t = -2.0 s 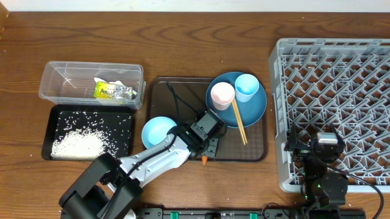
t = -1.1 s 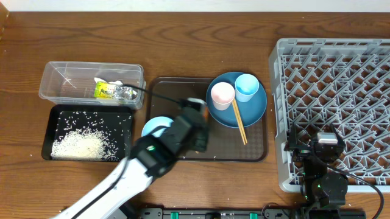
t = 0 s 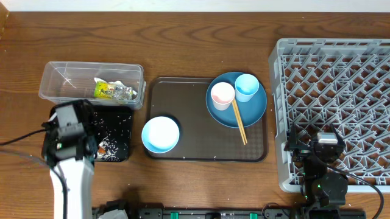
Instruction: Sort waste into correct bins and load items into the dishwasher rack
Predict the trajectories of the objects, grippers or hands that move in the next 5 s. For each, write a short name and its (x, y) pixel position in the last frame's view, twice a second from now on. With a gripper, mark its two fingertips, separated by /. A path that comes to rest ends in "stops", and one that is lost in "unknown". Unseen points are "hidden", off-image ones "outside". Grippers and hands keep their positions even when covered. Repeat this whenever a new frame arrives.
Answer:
orange carrot: (90, 143) (100, 146) (103, 147) hidden hidden (99, 145) hidden hidden hidden hidden hidden
robot's left gripper: (83, 142)/(88, 137) (86, 144)/(96, 134) (87, 129)/(110, 109) (125, 158)/(146, 139) (128, 167)/(150, 147) (125, 153)/(146, 135) (124, 147)/(145, 132) (140, 141)/(165, 136) (147, 144)/(173, 141) (165, 120)/(191, 115) (191, 91)/(218, 88)
robot's right gripper: (292, 124)/(328, 124) (292, 124)/(328, 124) (292, 124)/(328, 124) (292, 124)/(328, 124) (292, 124)/(328, 124) (292, 124)/(328, 124) (292, 124)/(328, 124) (281, 125)/(314, 122) (287, 140)/(320, 137) (293, 135)/(330, 134) (286, 137)/(321, 136)

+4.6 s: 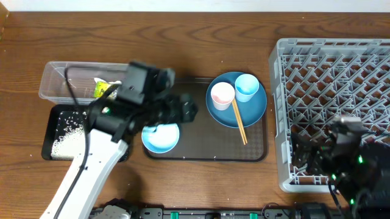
pink cup: (222, 96) (222, 96) (222, 96) (222, 96) (223, 96) (224, 97) (215, 84) (224, 89) (233, 105) (243, 125) (249, 136)
robot's left gripper: (172, 109)/(199, 105) (196, 89)/(222, 86) (200, 95)/(220, 93) (206, 96)/(215, 95) (212, 96)/(220, 96) (213, 96)/(214, 96) (203, 87)/(204, 87) (203, 78)/(204, 78) (219, 98)/(219, 98) (232, 115)/(232, 115) (241, 125)/(241, 126)
robot's right gripper: (289, 133)/(325, 131) (288, 138)/(323, 136) (289, 138)/(324, 137) (289, 138)/(324, 137) (289, 138)/(324, 137) (287, 139)/(323, 137) (287, 138)/(322, 137) (270, 149)/(298, 137) (253, 169)/(268, 135) (254, 170)/(264, 135) (255, 169)/(262, 136)

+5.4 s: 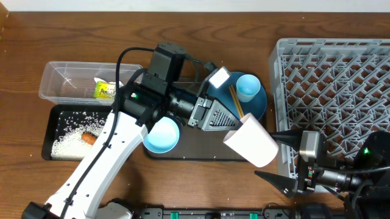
pink cup: (251, 141) (252, 139) (252, 138) (253, 137) (253, 136) (253, 132) (258, 129) (262, 130) (258, 126) (261, 119) (267, 111)
robot's left gripper: (242, 126)/(242, 126) (242, 124)/(242, 125) (242, 124)/(242, 124) (242, 123)/(242, 123) (242, 122)/(242, 122) (241, 120)/(241, 120) (244, 122)/(244, 122) (248, 126)/(248, 127) (243, 119)/(243, 119) (241, 118)/(243, 119) (233, 126)/(236, 127)
robot's right gripper: (255, 171)/(262, 136) (254, 175)/(263, 132) (254, 172)/(263, 131) (254, 162)/(260, 129) (253, 163)/(260, 130) (254, 153)/(262, 128) (256, 146)/(265, 121) (255, 146)/(264, 120) (254, 142)/(265, 118) (256, 138)/(265, 118) (261, 122)/(273, 107)

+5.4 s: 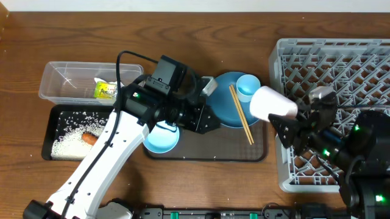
pink cup: (272, 105) (295, 93) (300, 85) (305, 81) (308, 95) (302, 101) (298, 105) stops
robot's left gripper: (214, 124)/(219, 125) (170, 114)/(199, 122) (167, 113)/(197, 121) (167, 113)/(197, 121) (167, 113)/(197, 121) (167, 113)/(197, 121) (167, 113)/(197, 121) (167, 113)/(197, 121) (167, 113)/(197, 121) (167, 113)/(197, 121) (182, 83)/(212, 90)
robot's right gripper: (270, 115)/(286, 107) (292, 92)/(313, 93) (304, 76)/(326, 78) (297, 76)/(318, 77) (301, 89)/(321, 92) (297, 94)/(316, 97) (292, 96)/(314, 99) (289, 100)/(316, 103) (292, 93)/(324, 97) stops

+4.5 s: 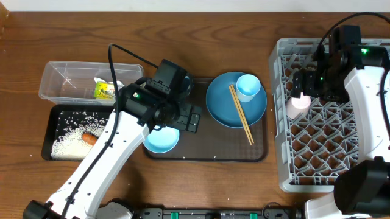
light blue cup: (248, 88) (248, 88) (248, 88) (248, 88) (247, 89) (247, 90) (242, 84) (233, 72) (232, 83) (232, 86) (241, 93)
robot's left gripper: (167, 113)/(197, 121) (182, 83)/(212, 90) (216, 75)/(242, 77) (228, 82)/(246, 80) (231, 90)/(246, 88) (234, 91)/(242, 90) (230, 84)/(230, 84) (222, 73)/(222, 73) (223, 83)/(223, 83) (224, 85)/(224, 85) (231, 91)/(231, 91)
robot's right gripper: (292, 93)/(324, 97) (292, 93)/(324, 97) (292, 94)/(324, 97) (292, 94)/(324, 97) (292, 94)/(324, 97) (292, 94)/(324, 97) (292, 94)/(324, 97) (292, 94)/(324, 97) (292, 91)/(324, 94) (275, 104)/(295, 104) (277, 124)/(294, 101)

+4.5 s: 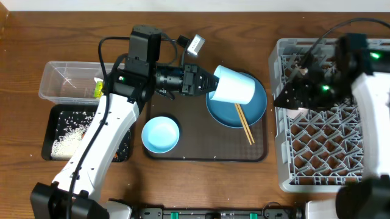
light blue cup: (232, 86) (241, 93) (249, 100) (251, 105) (257, 111) (255, 111) (254, 114) (257, 113) (269, 107) (291, 116) (310, 135)
robot's left gripper: (224, 85)/(224, 85) (231, 91)/(231, 91) (244, 97)/(245, 97) (246, 102)/(246, 102) (252, 108)/(252, 108) (250, 113)/(251, 113) (248, 121)/(248, 121) (238, 108)/(243, 110) (196, 100)/(206, 99) (165, 104)/(193, 103) (163, 104)/(193, 102)
robot's right gripper: (275, 104)/(295, 104) (277, 124)/(294, 101) (268, 134)/(280, 104) (261, 137)/(267, 109) (261, 132)/(265, 110) (260, 130)/(265, 108) (259, 132)/(263, 110) (260, 128)/(265, 107) (264, 116)/(274, 100) (295, 113)/(315, 113) (309, 133)/(332, 137)

